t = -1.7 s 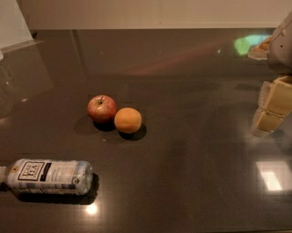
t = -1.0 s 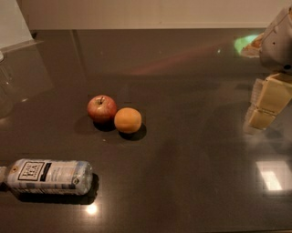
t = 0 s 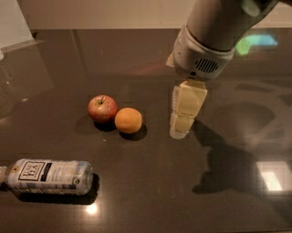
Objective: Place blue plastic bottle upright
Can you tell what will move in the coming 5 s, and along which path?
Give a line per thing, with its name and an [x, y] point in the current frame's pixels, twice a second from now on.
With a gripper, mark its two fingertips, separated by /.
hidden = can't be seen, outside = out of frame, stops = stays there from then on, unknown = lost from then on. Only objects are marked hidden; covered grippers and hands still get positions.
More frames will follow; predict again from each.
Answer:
robot gripper: [177, 136]/[168, 63] [143, 147]/[143, 73] [109, 159]/[118, 84] [72, 172]/[88, 94] [62, 175]/[77, 97] [51, 176]/[65, 100] [43, 178]/[57, 104] [36, 184]/[52, 110] [30, 195]/[48, 119] [22, 206]/[44, 128] [24, 202]/[41, 144]

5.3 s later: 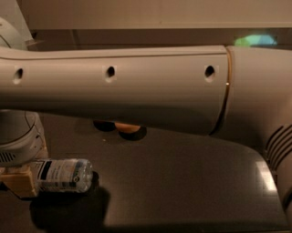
plastic tea bottle with blue label: [46, 176] [50, 170] [51, 156] [50, 141] [46, 130] [43, 126] [41, 120] [47, 116] [52, 112] [61, 115] [66, 119]
robot gripper: [29, 195]/[38, 157] [34, 189]/[42, 152] [35, 174]/[43, 139] [34, 158]/[42, 124] [33, 146]/[41, 111] [26, 140]/[35, 104] [20, 133]/[31, 96] [28, 129]/[41, 95] [36, 126]/[51, 93] [45, 127]/[61, 95] [50, 130]/[66, 98]

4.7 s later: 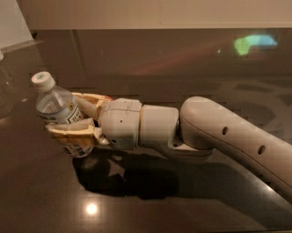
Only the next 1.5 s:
plastic tea bottle with blue label: [64, 116] [67, 120] [69, 123] [71, 125]
robot gripper: [48, 128]/[64, 96] [51, 131]/[67, 99] [54, 135]/[70, 103] [55, 137]/[72, 105]

